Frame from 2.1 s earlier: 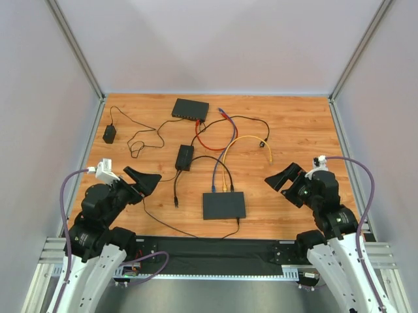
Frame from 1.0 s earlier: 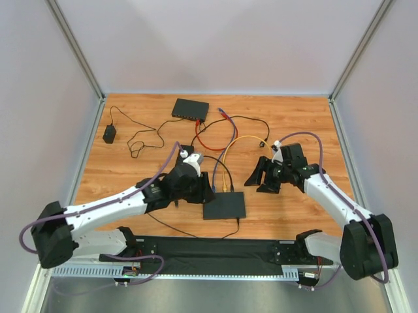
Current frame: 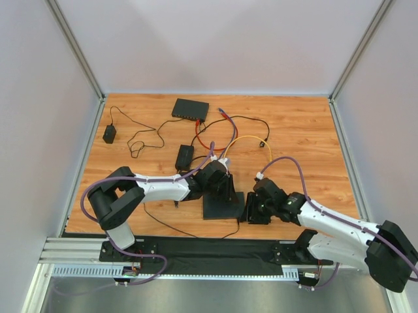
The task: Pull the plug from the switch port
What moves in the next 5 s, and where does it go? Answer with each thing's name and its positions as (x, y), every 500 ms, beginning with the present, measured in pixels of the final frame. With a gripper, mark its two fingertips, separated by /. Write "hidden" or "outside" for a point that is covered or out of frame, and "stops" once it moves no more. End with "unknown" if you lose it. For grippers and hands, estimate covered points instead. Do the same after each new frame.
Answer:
thin black power cord with barrel plug: (179, 213) (179, 213) (179, 213) (178, 213) (178, 213) (177, 214) (177, 216) (177, 214) (175, 206) (173, 202) (167, 197)
black ethernet cable: (201, 175) (201, 175) (201, 174) (204, 171) (204, 171) (211, 170) (217, 168) stops
yellow ethernet cable: (242, 155) (242, 155) (243, 154) (247, 153) (247, 153) (254, 156) (259, 156) stops
blue ethernet cable: (223, 149) (223, 149) (224, 149) (227, 148) (227, 148) (231, 148) (236, 147) stops
robot's left gripper: (233, 201)/(238, 201) (233, 202)/(238, 201) (234, 202)/(237, 201) (235, 201)/(238, 200) (235, 201)/(238, 200) (236, 204)/(239, 203) (236, 203)/(239, 202) (214, 196)/(227, 195) (198, 213)/(210, 219) (208, 210)/(219, 220) (199, 196)/(199, 196)
robot's right gripper: (241, 221)/(248, 222) (237, 220)/(243, 221) (238, 222)/(238, 222) (238, 222)/(238, 222) (237, 223)/(237, 223) (237, 227)/(237, 227) (232, 235)/(232, 235) (235, 230)/(235, 230) (222, 202)/(222, 202) (217, 204)/(217, 204) (227, 191)/(239, 192)

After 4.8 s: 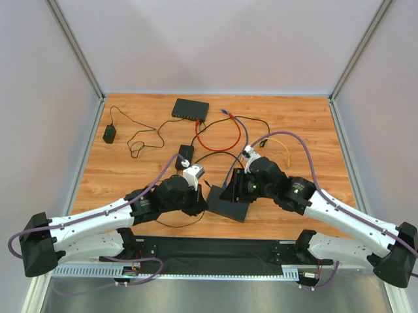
flat black network switch: (227, 203) (227, 203) (227, 203) (227, 203) (227, 203) (227, 203) (227, 203) (220, 209) stops
thin black power cord with barrel plug: (172, 200) (154, 189) (155, 183) (159, 181) stops
black ethernet cable: (217, 168) (217, 168) (217, 168) (217, 168) (217, 168) (217, 168) (217, 168) (202, 179) (198, 179) stops
yellow ethernet cable: (259, 156) (259, 156) (259, 156) (259, 156) (259, 156) (259, 156) (259, 156) (243, 158) (241, 158) stops
blue ethernet cable: (236, 147) (236, 147) (236, 147) (236, 147) (236, 147) (236, 147) (236, 147) (226, 152) stops
robot's left gripper: (208, 206)/(208, 206) (165, 174)/(165, 174) (168, 159)/(168, 159) (154, 157)/(171, 151) (160, 172)/(174, 167) (188, 194)/(203, 193) (204, 196)/(216, 196) (200, 206)/(211, 205) (188, 194)/(202, 194) (208, 203)/(216, 203) (217, 208)/(222, 208)
robot's right gripper: (221, 197)/(228, 197) (241, 184)/(255, 187) (240, 193)/(254, 195) (247, 199)/(261, 200) (248, 200)/(261, 203) (245, 197)/(257, 200) (242, 200)/(252, 203) (231, 202)/(240, 204) (234, 186)/(245, 188) (235, 183)/(241, 186) (232, 190)/(235, 192)

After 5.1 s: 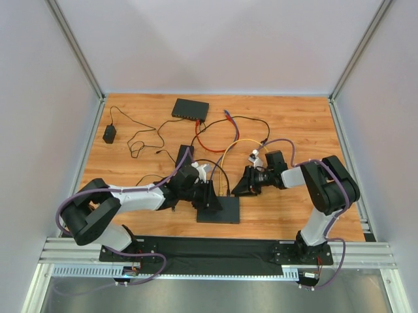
flat black network switch: (218, 209) (218, 209) (218, 209) (219, 208) (217, 207) (216, 206) (215, 205) (215, 203) (215, 201) (215, 203) (215, 205)
robot's left gripper: (217, 208)/(222, 208) (218, 209)/(223, 209) (218, 210)/(221, 209) (220, 208)/(223, 208) (222, 209)/(226, 209) (225, 209)/(227, 209) (228, 212)/(230, 212) (232, 213)/(233, 213) (212, 207)/(222, 209) (207, 203)/(216, 204) (210, 206)/(217, 207)
robot's right gripper: (231, 192)/(234, 194) (227, 193)/(228, 194) (226, 193)/(227, 194) (226, 191)/(226, 192) (223, 190)/(224, 190) (223, 189)/(224, 189) (223, 189)/(224, 189) (224, 188)/(225, 188) (223, 184)/(224, 184) (223, 189)/(224, 190) (224, 188)/(227, 189)

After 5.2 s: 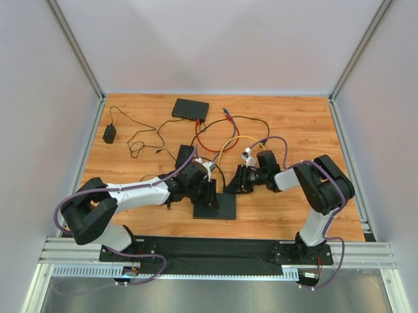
black ethernet cable: (193, 175) (192, 176) (194, 173) (197, 167) (200, 154) (233, 111) (297, 97) (313, 130) (311, 144) (310, 148) (310, 148)
robot's left gripper: (212, 206)/(218, 207) (214, 207)/(219, 207) (219, 205)/(224, 206) (218, 205)/(225, 205) (195, 176)/(209, 178) (171, 180)/(187, 182) (177, 190)/(191, 193) (179, 192)/(194, 195) (182, 193)/(197, 195) (188, 197)/(202, 198) (196, 201)/(208, 200)
robot's right gripper: (224, 190)/(226, 192) (223, 191)/(223, 191) (224, 188)/(224, 188) (225, 181)/(225, 181) (227, 171)/(227, 171) (245, 132)/(245, 132) (310, 123)/(310, 123) (318, 156)/(318, 156) (317, 168)/(320, 177) (264, 150)/(278, 156) (221, 185)/(228, 185)

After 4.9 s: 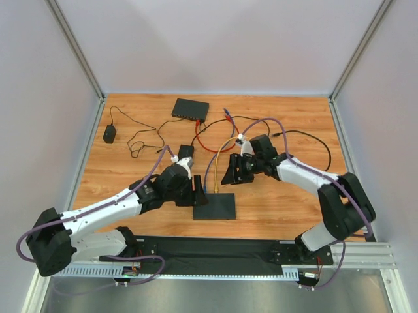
yellow ethernet cable: (234, 155) (234, 155) (234, 155) (234, 155) (234, 155) (233, 155) (234, 152) (238, 143) (244, 125) (290, 128) (322, 140)
robot's left gripper: (195, 201)/(207, 201) (201, 203)/(211, 202) (203, 206)/(212, 205) (204, 206)/(213, 205) (204, 206)/(213, 205) (206, 206)/(214, 205) (209, 205)/(217, 204) (212, 205)/(219, 204) (198, 206)/(208, 206) (189, 204)/(200, 205) (187, 202)/(198, 203)
robot's right gripper: (222, 183)/(230, 183) (217, 188)/(221, 189) (216, 188)/(218, 189) (216, 189)/(219, 190) (215, 191)/(216, 191) (215, 191)/(215, 191) (215, 188)/(215, 188) (217, 181)/(217, 181) (223, 162)/(223, 162) (253, 141)/(253, 141) (288, 144)/(288, 144)

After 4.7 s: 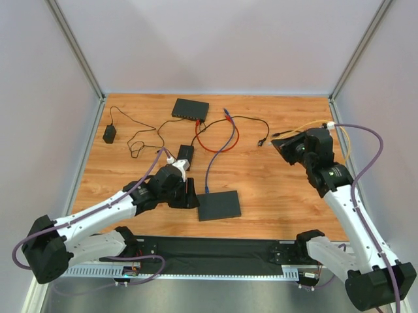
yellow ethernet cable: (320, 135) (325, 144) (316, 136) (312, 134) (309, 133) stops
robot's left gripper: (188, 203)/(199, 204) (186, 202)/(196, 203) (183, 202)/(194, 203) (182, 203)/(192, 204) (182, 204)/(193, 204) (184, 205)/(194, 205) (189, 208)/(199, 208) (194, 210)/(203, 209) (193, 213)/(203, 211) (195, 213)/(204, 212) (190, 212)/(201, 211)
robot's right gripper: (274, 143)/(274, 143) (286, 142)/(286, 142) (278, 134)/(278, 134) (274, 132)/(275, 138) (276, 130)/(281, 141) (270, 144)/(282, 153) (220, 178)/(228, 179) (216, 185)/(224, 186) (229, 187)/(240, 187) (233, 201)/(239, 202) (229, 205)/(234, 207)

